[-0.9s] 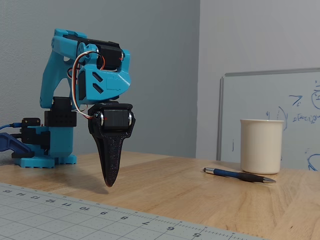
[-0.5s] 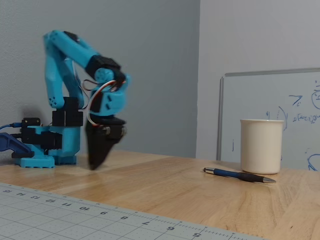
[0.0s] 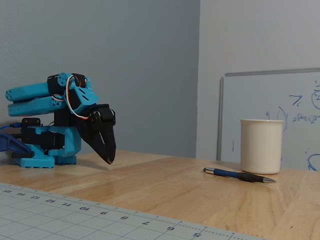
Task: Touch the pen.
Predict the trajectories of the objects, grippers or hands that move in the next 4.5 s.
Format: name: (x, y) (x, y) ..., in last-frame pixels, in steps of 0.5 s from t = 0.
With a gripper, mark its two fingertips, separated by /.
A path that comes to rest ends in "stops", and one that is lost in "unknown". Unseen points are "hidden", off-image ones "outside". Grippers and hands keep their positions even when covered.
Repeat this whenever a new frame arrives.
blue and black pen: (239, 175) (239, 175) (239, 175) (239, 175) (239, 175) (239, 175) (239, 175) (243, 175) (246, 175) (246, 175)
gripper: (112, 163)/(112, 163) (113, 163)/(113, 163) (134, 125)/(134, 125) (201, 107)/(201, 107) (245, 146)/(245, 146) (255, 169)/(255, 169) (256, 172)/(256, 172) stops

